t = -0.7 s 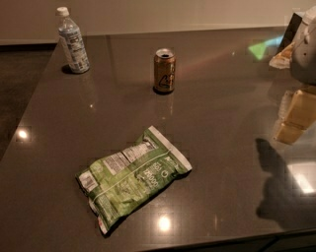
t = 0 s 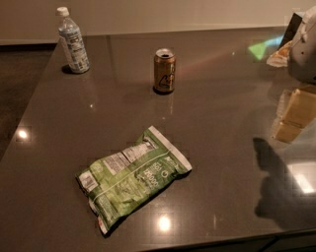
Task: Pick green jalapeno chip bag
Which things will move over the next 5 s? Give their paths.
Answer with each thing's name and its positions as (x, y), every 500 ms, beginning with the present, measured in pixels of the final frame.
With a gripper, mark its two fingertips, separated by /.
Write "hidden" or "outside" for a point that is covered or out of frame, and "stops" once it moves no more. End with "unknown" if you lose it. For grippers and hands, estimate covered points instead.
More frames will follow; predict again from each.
green jalapeno chip bag: (131, 178) (131, 178) (131, 178) (131, 178) (131, 178) (131, 178) (131, 178) (131, 176) (131, 174) (140, 166) (143, 150)
robot gripper with yellow fingers: (268, 62)/(277, 140) (237, 71)/(250, 147) (207, 80)/(223, 154) (180, 91)/(200, 163) (161, 106)/(185, 176) (150, 119)/(177, 186) (144, 132)/(168, 189) (142, 149)/(156, 179) (144, 149)/(150, 163) (151, 136)/(156, 152) (156, 120)/(162, 135)

